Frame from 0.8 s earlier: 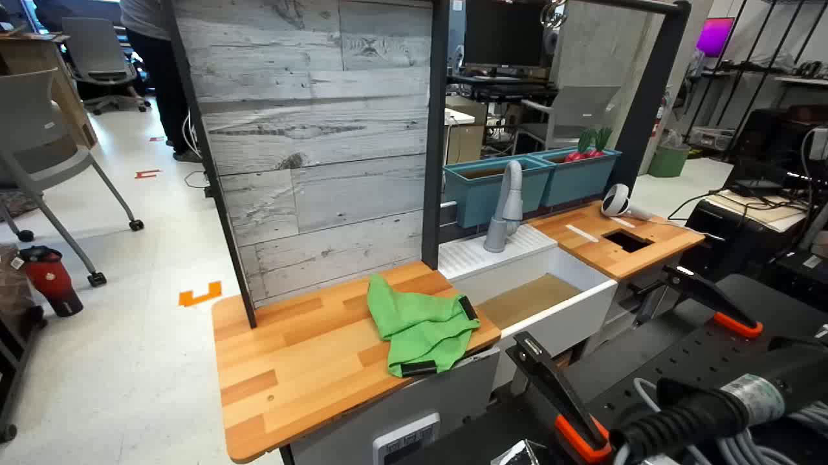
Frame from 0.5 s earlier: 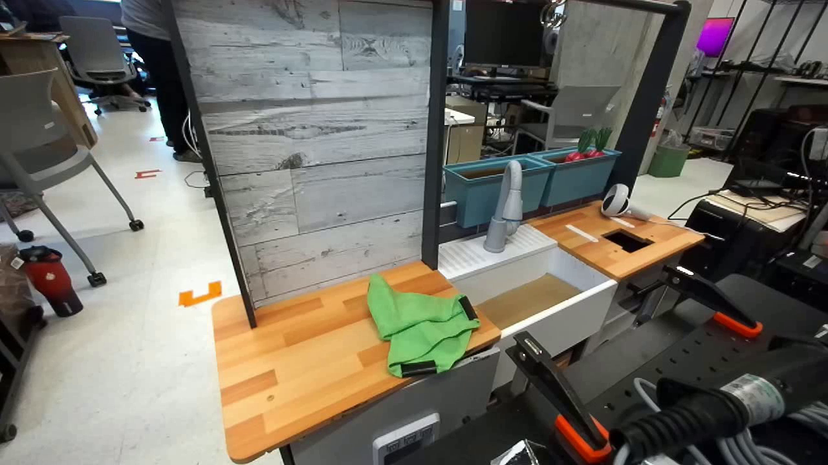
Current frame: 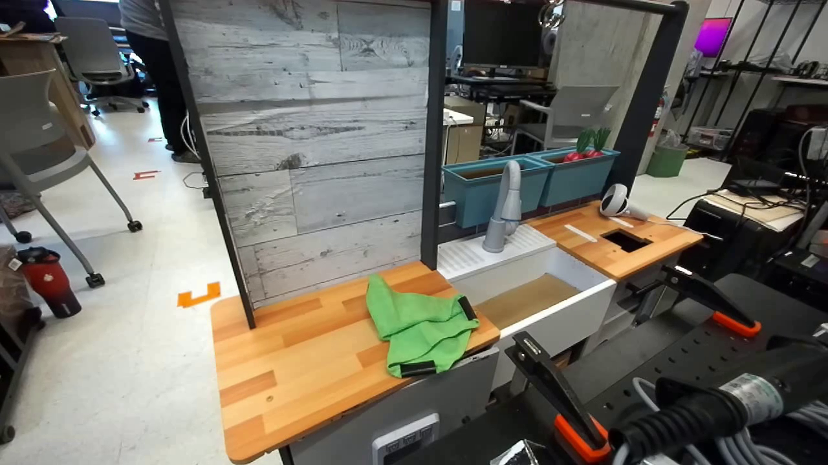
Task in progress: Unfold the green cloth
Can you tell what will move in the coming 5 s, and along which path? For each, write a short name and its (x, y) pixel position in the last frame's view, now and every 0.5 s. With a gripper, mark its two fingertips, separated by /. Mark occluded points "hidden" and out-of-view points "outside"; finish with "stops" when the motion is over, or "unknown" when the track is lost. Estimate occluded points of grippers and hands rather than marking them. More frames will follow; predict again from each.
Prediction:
gripper: outside (586, 110)/(543, 109) (579, 117)/(536, 117) (558, 160)/(516, 170) (537, 236)/(498, 252) (515, 268)/(476, 284) (494, 287)/(456, 304) (479, 297)/(455, 308) (466, 301)/(464, 302) (464, 300)/(462, 300) (427, 280)/(426, 281)

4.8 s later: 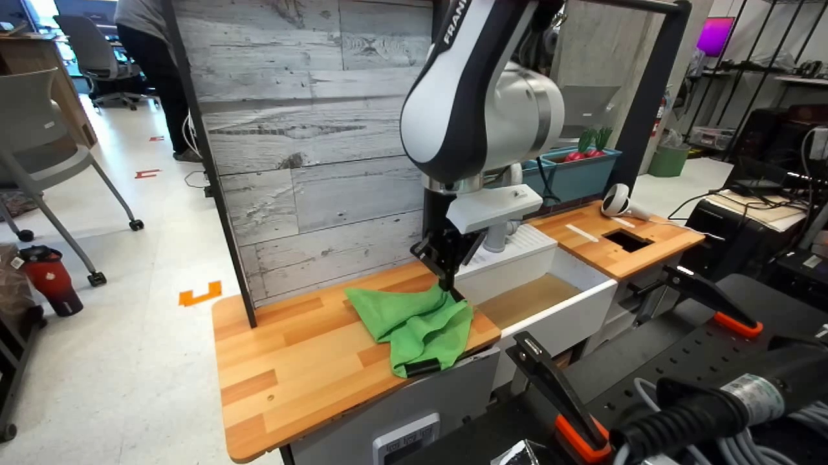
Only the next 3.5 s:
green cloth: (415, 327) (404, 339) (392, 351) (387, 355) (383, 359) stops
gripper: (447, 288)/(446, 288) (390, 286)/(388, 287) (327, 319)/(325, 320) (314, 355)/(312, 356) (320, 381)/(314, 385) (335, 370)/(299, 399) (348, 324)/(290, 365) (375, 303)/(318, 343)

